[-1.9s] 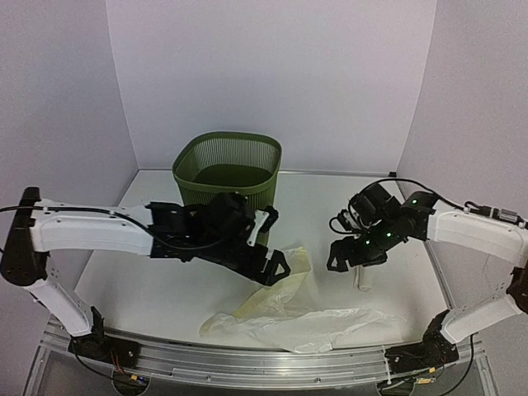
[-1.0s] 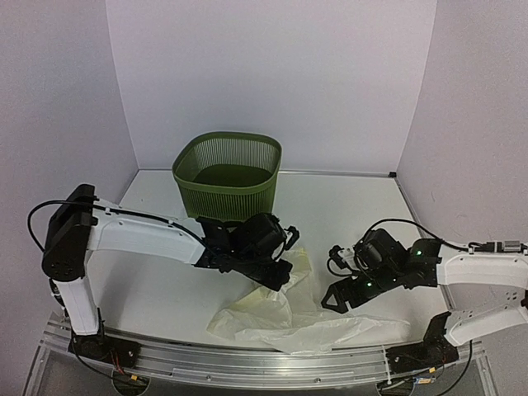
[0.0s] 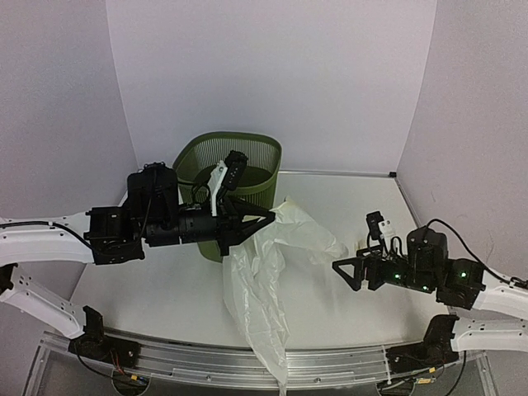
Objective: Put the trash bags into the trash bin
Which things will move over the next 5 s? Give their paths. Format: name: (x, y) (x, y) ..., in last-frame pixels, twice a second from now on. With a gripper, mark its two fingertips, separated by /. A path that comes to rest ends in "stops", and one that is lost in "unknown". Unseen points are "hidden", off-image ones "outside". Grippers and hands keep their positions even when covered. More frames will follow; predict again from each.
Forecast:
translucent trash bag with yellow rim: (267, 276) (264, 277) (246, 285) (266, 318) (267, 315) (268, 311) (266, 304) (257, 297) (246, 299) (242, 299) (247, 293)
robot's left gripper: (273, 215)/(273, 216) (268, 212)/(268, 212) (224, 215)/(224, 215) (198, 242)/(223, 257) (254, 246)/(271, 276) (264, 246)/(264, 246) (252, 236)/(253, 236) (244, 222)/(244, 222) (240, 219)/(241, 219) (232, 219)/(233, 219) (215, 219)/(216, 219)
robot's right gripper: (333, 265)/(356, 255) (315, 263)/(329, 252) (327, 244)/(327, 244) (322, 261)/(322, 261) (305, 256)/(305, 256) (304, 233)/(304, 233) (304, 238)/(314, 214) (293, 252)/(312, 238) (258, 296)/(277, 281) (244, 301)/(260, 288) (268, 290)/(268, 290)

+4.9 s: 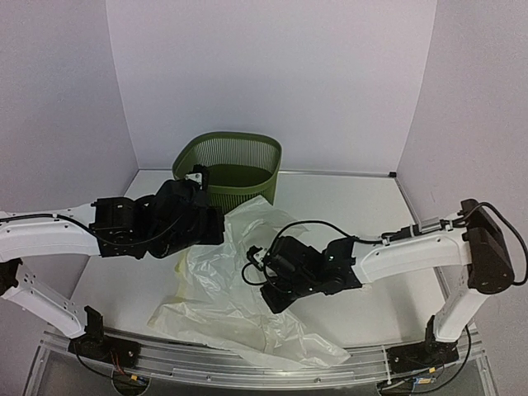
translucent trash bag with yellow rim: (244, 295) (268, 283) (281, 281) (278, 295) (278, 295) (278, 296) (279, 299) (280, 295) (283, 304) stops
green slotted trash bin: (229, 191) (229, 191) (229, 190) (234, 187) (234, 187) (239, 189) (249, 194) stops
robot's left gripper: (221, 219)/(221, 219) (198, 222)/(198, 222) (196, 222)/(197, 222) (225, 219)/(225, 219) (232, 218)/(233, 218) (228, 220)/(228, 220) (223, 235)/(224, 235) (200, 228)/(229, 217) (214, 236)/(220, 249) (246, 256)/(249, 265) (244, 256)/(246, 263)
robot's right gripper: (264, 295)/(264, 295) (319, 262)/(319, 262) (351, 263)/(351, 263) (325, 226)/(352, 226) (253, 295)/(268, 273) (228, 297)/(243, 270) (233, 277)/(233, 277) (245, 274)/(245, 274) (268, 262)/(268, 262) stops

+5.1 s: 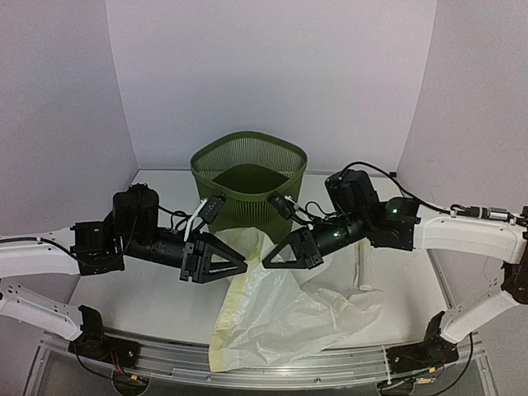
translucent trash bag with yellow rim: (282, 307) (278, 305) (283, 307) (284, 304) (284, 300) (284, 299) (278, 294) (268, 287) (260, 281) (254, 277) (256, 282)
robot's left gripper: (244, 260)/(246, 267) (247, 270)/(247, 270) (243, 252)/(243, 252) (248, 250)/(248, 250) (246, 249)/(247, 249) (246, 249)/(246, 249) (242, 239)/(242, 239) (243, 241)/(243, 241) (242, 237)/(242, 237) (224, 226)/(225, 226) (207, 237)/(215, 237)
robot's right gripper: (264, 264)/(264, 264) (263, 258)/(263, 258) (262, 250)/(271, 244) (243, 268)/(252, 262) (246, 265)/(257, 256) (242, 261)/(242, 261) (244, 265)/(256, 253) (231, 259)/(248, 239) (229, 249)/(233, 245) (241, 241)/(241, 241) (249, 254)/(249, 254)

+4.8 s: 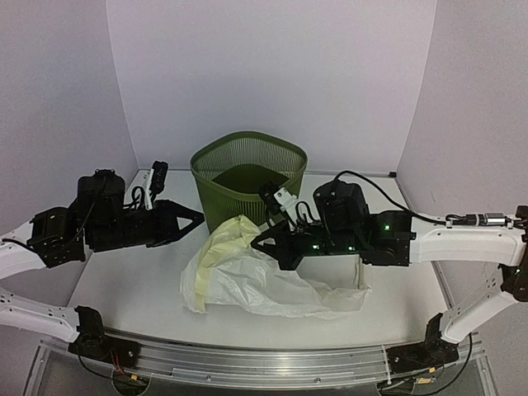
translucent trash bag with yellow rim: (256, 278) (257, 288) (255, 298) (249, 301) (247, 289) (247, 285) (248, 284) (250, 284) (251, 276) (249, 277) (246, 284)
robot's left gripper: (200, 220)/(203, 219) (225, 252)/(233, 255) (213, 249)/(224, 254) (229, 270)/(229, 271) (214, 231)/(214, 231) (217, 231)/(217, 231) (230, 222)/(231, 222) (233, 231)/(233, 231) (223, 227)/(223, 227) (197, 215)/(197, 215) (203, 222)/(203, 222)
robot's right gripper: (252, 243)/(252, 243) (246, 260)/(246, 260) (253, 264)/(253, 264) (254, 265)/(254, 265) (286, 235)/(288, 233) (286, 248)/(293, 239) (243, 267)/(258, 239) (235, 249)/(254, 230) (252, 235)/(252, 235) (279, 236)/(279, 236) (250, 249)/(264, 228)

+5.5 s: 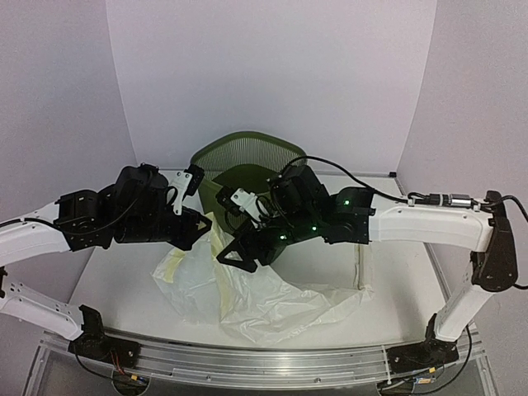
translucent trash bag with yellow rim: (243, 291) (247, 287) (254, 284) (246, 285) (241, 287) (244, 277) (255, 257) (256, 261) (258, 266) (260, 272) (262, 277)
robot's left gripper: (210, 226)/(210, 226) (205, 224)/(205, 224) (204, 221)/(205, 221) (188, 217)/(189, 218) (196, 217)/(196, 217) (176, 209)/(202, 218) (194, 205)/(201, 220) (199, 223)/(204, 229) (214, 215)/(217, 220) (225, 219)/(228, 225) (230, 222)/(231, 226)
robot's right gripper: (219, 258)/(234, 237) (227, 239)/(227, 239) (239, 236)/(239, 235) (255, 249)/(257, 245) (208, 250)/(213, 244) (234, 234)/(234, 234) (249, 207)/(249, 207) (248, 206)/(248, 206) (248, 206)/(248, 206) (247, 210)/(247, 210) (247, 213)/(247, 213)

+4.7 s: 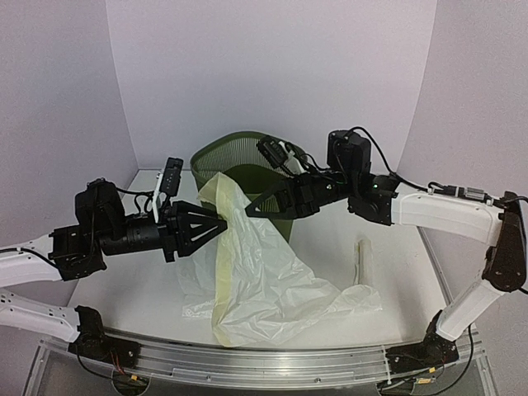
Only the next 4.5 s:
translucent trash bag with yellow rim: (261, 275) (263, 278) (260, 274) (262, 292) (268, 298) (270, 302) (271, 303) stops
robot's left gripper: (224, 217)/(226, 223) (227, 221)/(228, 222) (228, 223)/(228, 223) (236, 229)/(236, 229) (240, 234)/(240, 234) (240, 240)/(240, 240) (235, 242)/(235, 242) (232, 247)/(232, 247) (231, 245)/(231, 245) (243, 243)/(243, 243)
robot's right gripper: (247, 212)/(247, 212) (248, 214)/(248, 214) (245, 208)/(244, 209) (263, 221)/(272, 220) (246, 244)/(256, 235) (238, 253)/(243, 249) (244, 252)/(244, 252) (249, 254)/(249, 254) (248, 263)/(261, 252) (244, 254)/(251, 247)

